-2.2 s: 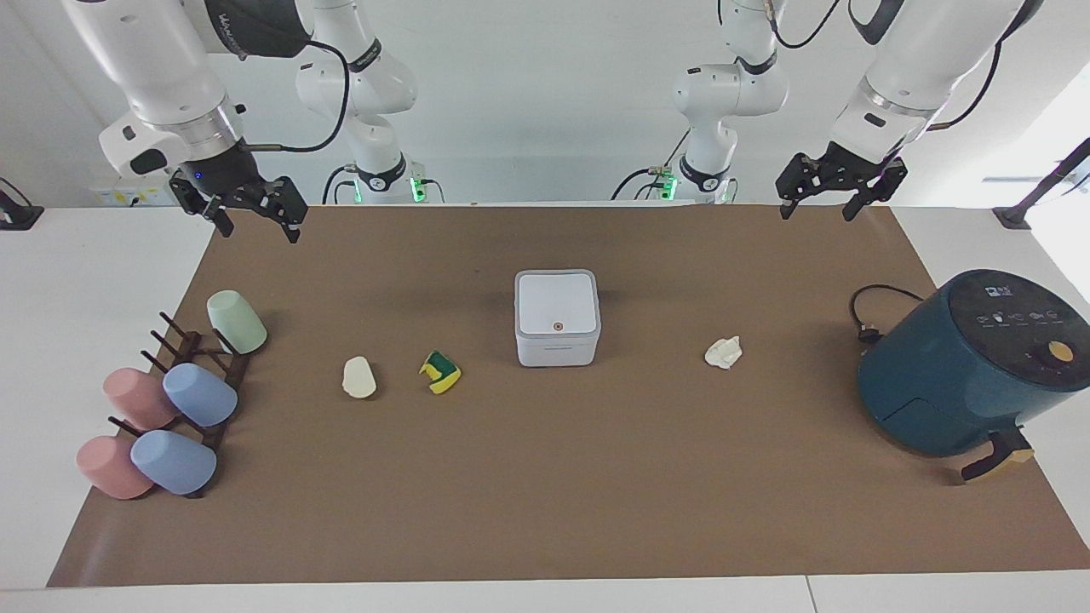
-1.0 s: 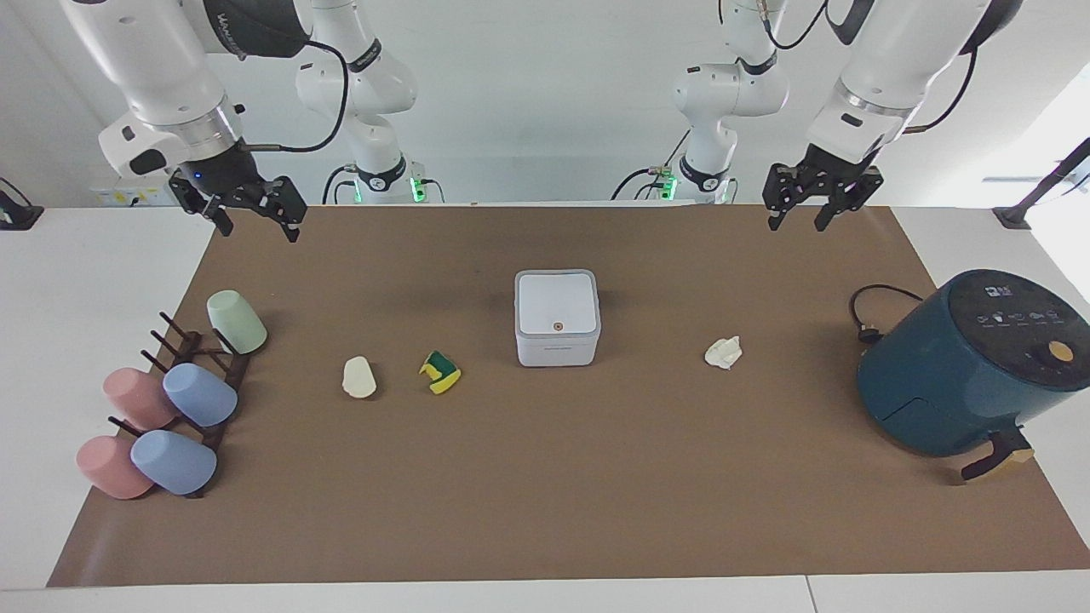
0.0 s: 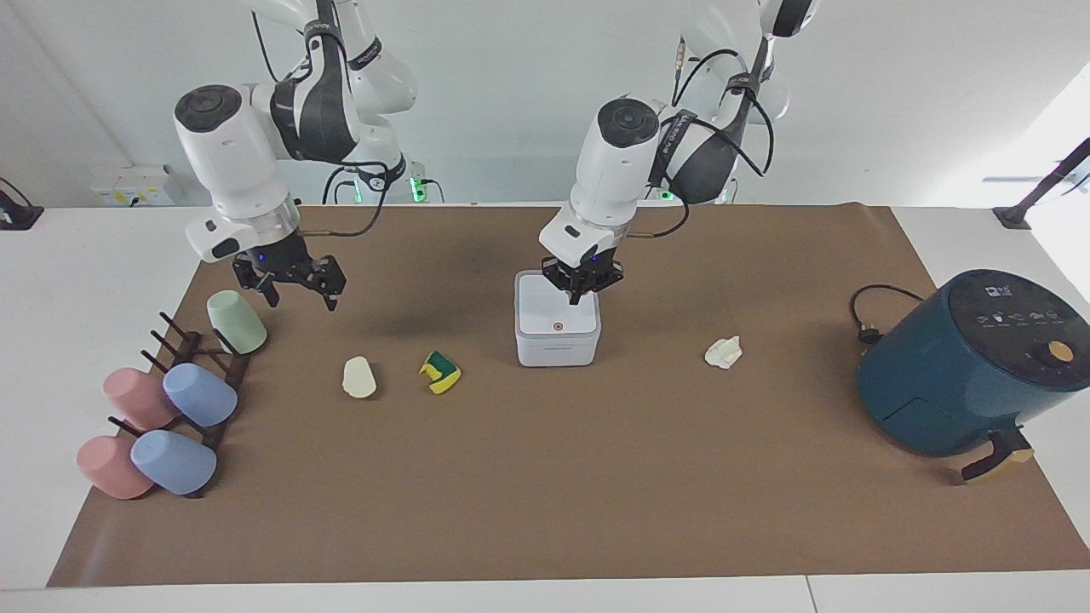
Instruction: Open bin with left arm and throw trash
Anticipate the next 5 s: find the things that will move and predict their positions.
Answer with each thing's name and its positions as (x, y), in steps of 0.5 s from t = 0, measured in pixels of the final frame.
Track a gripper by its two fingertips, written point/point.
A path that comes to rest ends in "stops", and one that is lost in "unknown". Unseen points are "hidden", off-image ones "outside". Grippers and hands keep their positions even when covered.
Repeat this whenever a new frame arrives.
rounded white paper wad: (359, 378) (359, 378) (359, 378) (359, 379) (351, 381) (341, 343) (350, 318) (416, 308) (506, 299) (540, 299) (535, 303)
robot's left gripper: (573, 302)/(573, 303) (560, 315)/(561, 315) (556, 323)/(556, 323) (556, 326)/(556, 326) (555, 326)/(556, 326) (555, 326)/(556, 326) (568, 303)/(568, 303) (651, 269)/(652, 269) (736, 288)/(769, 294) (712, 338)/(760, 354) (712, 352)/(759, 369)
robot's right gripper: (278, 304)/(332, 308) (304, 354)/(353, 357) (330, 369)/(378, 364) (338, 382)/(373, 376) (350, 380)/(357, 379) (341, 335)/(347, 334) (339, 314)/(345, 313) (417, 302)/(422, 301) (521, 290)/(527, 289) (543, 295)/(550, 294) (524, 283)/(569, 277)

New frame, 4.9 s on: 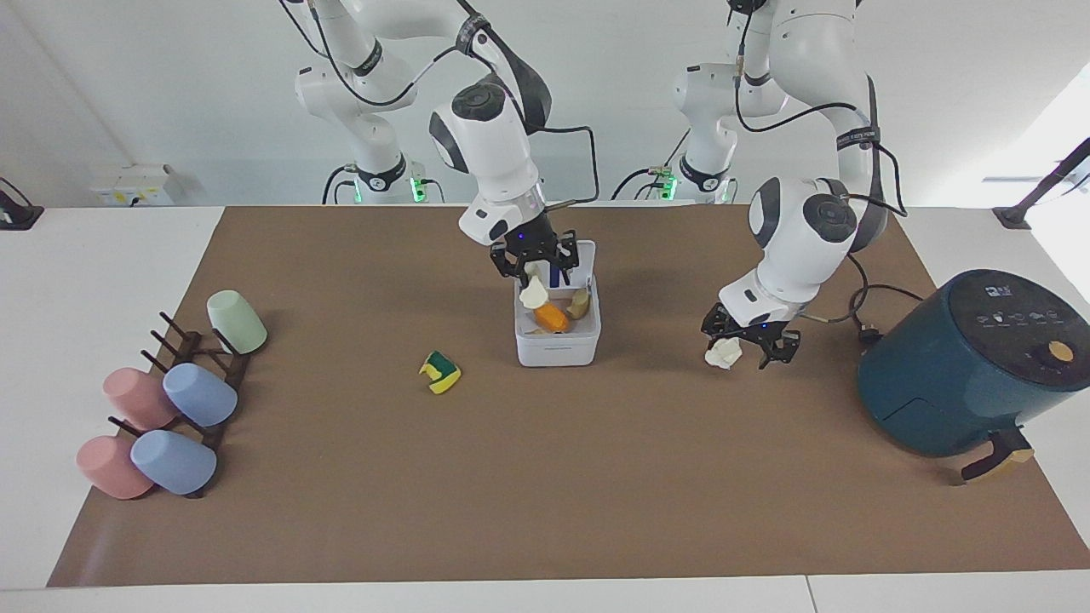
rounded white paper wad: (533, 293) (538, 330) stops
crumpled white paper: (724, 352) (724, 352) (724, 352) (723, 352) (724, 353) (731, 352) (694, 335) (602, 314) (562, 303) (553, 315) (552, 321)
yellow and green sponge: (441, 371) (441, 371) (441, 371) (441, 371) (441, 371) (441, 371) (441, 371) (441, 371) (439, 372) (432, 369) (415, 339)
robot's left gripper: (714, 349)/(761, 366) (709, 358)/(755, 376) (697, 353)/(741, 372) (696, 347)/(738, 368) (705, 348)/(736, 363) (745, 356)/(746, 357) (712, 334)/(713, 334) (590, 309)/(591, 309) (566, 303)/(566, 303) (559, 298)/(574, 301) (561, 286)/(610, 296)
robot's right gripper: (531, 289)/(565, 284) (525, 279)/(574, 272) (508, 290)/(559, 284) (444, 323)/(497, 320) (392, 337)/(446, 335) (387, 342)/(439, 340) (406, 368)/(453, 364) (411, 377)/(457, 372) (431, 378)/(455, 374) (438, 374)/(441, 373) (417, 338)/(420, 338)

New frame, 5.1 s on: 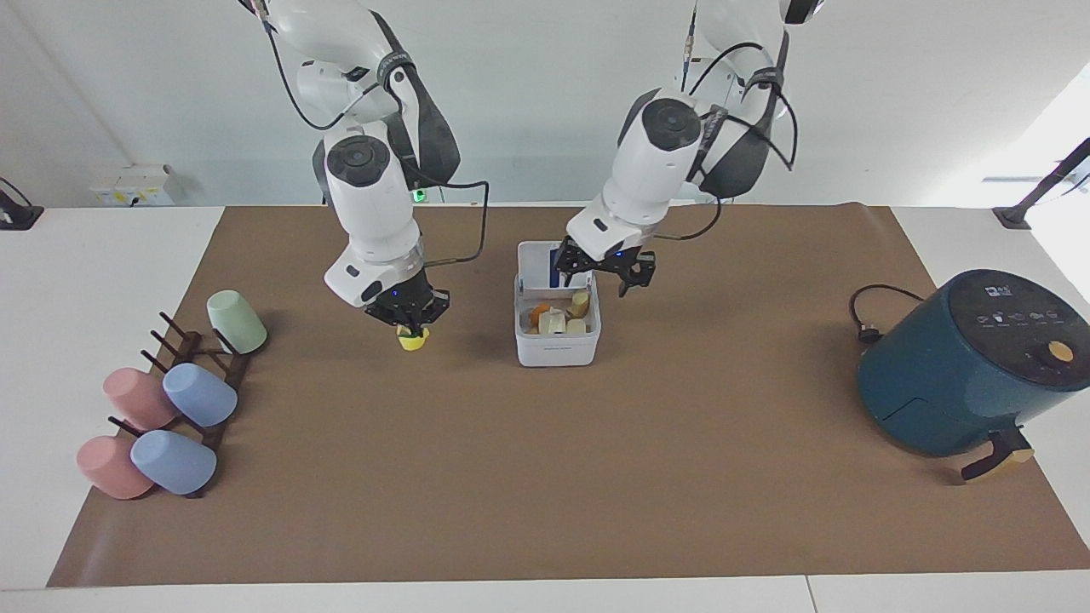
yellow and green sponge: (412, 334) (453, 311) (526, 297) (552, 294) (564, 316) (574, 329) stops
robot's left gripper: (574, 285)/(625, 294) (746, 260)/(803, 265) (815, 221)/(875, 227) (823, 200)/(884, 205) (813, 210)/(874, 214) stops
robot's right gripper: (417, 333)/(420, 333) (461, 311)/(463, 311) (537, 296)/(540, 296) (556, 291)/(562, 291) (537, 288)/(579, 288) (503, 304)/(551, 304) (446, 327)/(496, 328) (332, 349)/(384, 351) (252, 309)/(308, 310) (220, 237)/(281, 241) (222, 223)/(282, 227)

